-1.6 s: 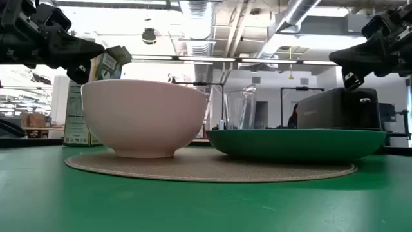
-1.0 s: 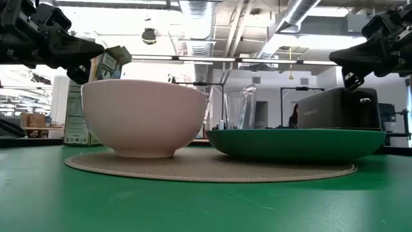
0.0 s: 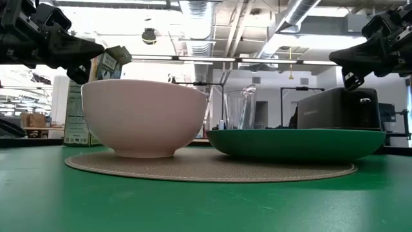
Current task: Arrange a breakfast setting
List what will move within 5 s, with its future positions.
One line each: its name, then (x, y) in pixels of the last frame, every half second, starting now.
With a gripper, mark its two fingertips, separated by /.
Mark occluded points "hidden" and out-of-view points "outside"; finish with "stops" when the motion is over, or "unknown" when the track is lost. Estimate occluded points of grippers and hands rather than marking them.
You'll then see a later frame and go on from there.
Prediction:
robot's left gripper: (102, 51)/(102, 51) (102, 52)/(102, 52) (102, 52)/(102, 52) (102, 52)/(102, 52) (102, 52)/(102, 51) (102, 52)/(102, 52) (102, 52)/(102, 52) (103, 51)/(103, 51) (111, 50)/(111, 50) (110, 35)/(109, 32) (115, 28)/(110, 9)
robot's right gripper: (330, 61)/(329, 62) (330, 61)/(329, 62) (330, 61)/(329, 62) (330, 61)/(329, 62) (330, 61)/(329, 62) (330, 61)/(329, 62) (330, 60)/(329, 62) (330, 61)/(329, 62) (330, 60)/(329, 61) (330, 51)/(329, 52) (330, 35)/(329, 37)

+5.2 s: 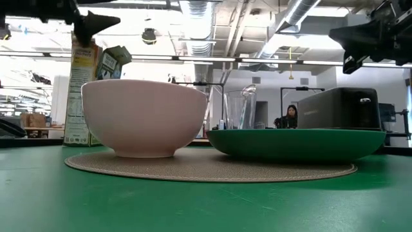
panda cereal box: (94, 94) (94, 94) (94, 94) (94, 94) (94, 94) (94, 94) (92, 95) (92, 95) (121, 65) (150, 34) (179, 9)
robot's left gripper: (123, 21)/(121, 2) (123, 8)/outside (96, 20)/(105, 18) (98, 41)/(106, 42) (101, 48)/(109, 50) (95, 66)/(102, 70) (90, 80)/(93, 83) (92, 78)/(92, 78) (107, 40)/(107, 40) (139, 12)/(139, 12) outside
robot's right gripper: (329, 35)/(328, 37) (326, 30)/(325, 32) (324, 36)/(323, 37) (324, 37)/(323, 38) (322, 43)/(321, 44) (322, 43)/(321, 44) (322, 43)/(321, 44) (322, 43)/(321, 44) (322, 43)/(321, 45) (319, 48)/(317, 52) (315, 32)/(308, 48)

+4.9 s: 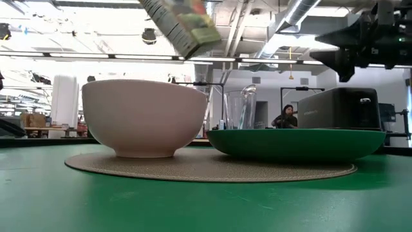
panda cereal box: (174, 10) (200, 5) (227, 1) (237, 0) (242, 0) (245, 0) (245, 0) (245, 0) (240, 0) (238, 1) (242, 8)
robot's right gripper: (314, 40)/(309, 55) (317, 17)/(311, 33) (306, 31)/(302, 54) (299, 38)/(294, 60) (305, 9)/(292, 37) outside/(282, 24) outside/(266, 11) outside/(262, 2) outside/(260, 5) outside/(267, 6) outside/(278, 9)

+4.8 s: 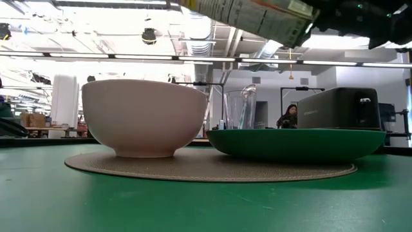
panda cereal box: (241, 3) (243, 15) (246, 27) (245, 33) (244, 35) (243, 32) (234, 36) (230, 37) (230, 31) (232, 26) (240, 24)
robot's left gripper: outside outside outside outside outside outside outside outside outside (142, 4)/outside outside
robot's right gripper: outside/(275, 9) outside/(280, 16) (293, 20)/(281, 40) (292, 23)/(282, 43) (291, 26)/(282, 46) (290, 27)/(281, 46) (282, 32)/(273, 50) (279, 26)/(271, 45) (279, 21)/(271, 40) (284, 19)/(274, 38) (285, 25)/(274, 44)

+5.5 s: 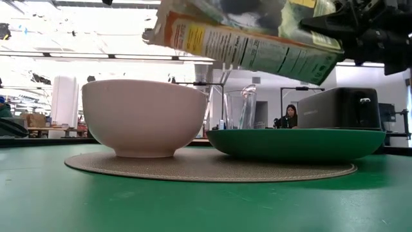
panda cereal box: (248, 21) (270, 6) (275, 0) (261, 0) (240, 0) (220, 0) (213, 0) (210, 0) (204, 0) (197, 0) hidden
robot's right gripper: (298, 23)/(285, 42) outside/(289, 11) outside outside outside outside outside outside outside outside outside

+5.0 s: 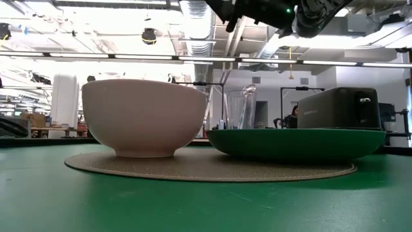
panda cereal box: hidden (164, 0) (131, 10) (114, 55) (104, 89) (103, 95) (101, 95) (103, 97) stops
robot's left gripper: outside outside (117, 20)/(123, 20) (99, 57)/(106, 58) (93, 93)/(100, 94) (91, 99)/(99, 101) (84, 103)/(100, 107) (86, 96)/(102, 99) (83, 87)/(98, 88) (78, 81)/(90, 76) (100, 50)/(98, 28)
robot's right gripper: outside outside/(219, 6) outside/(247, 18) outside/(264, 16) outside/(265, 15) outside/(266, 15) outside/(266, 16) outside/(266, 17) outside/(266, 18) outside/(267, 20) outside/(265, 13)

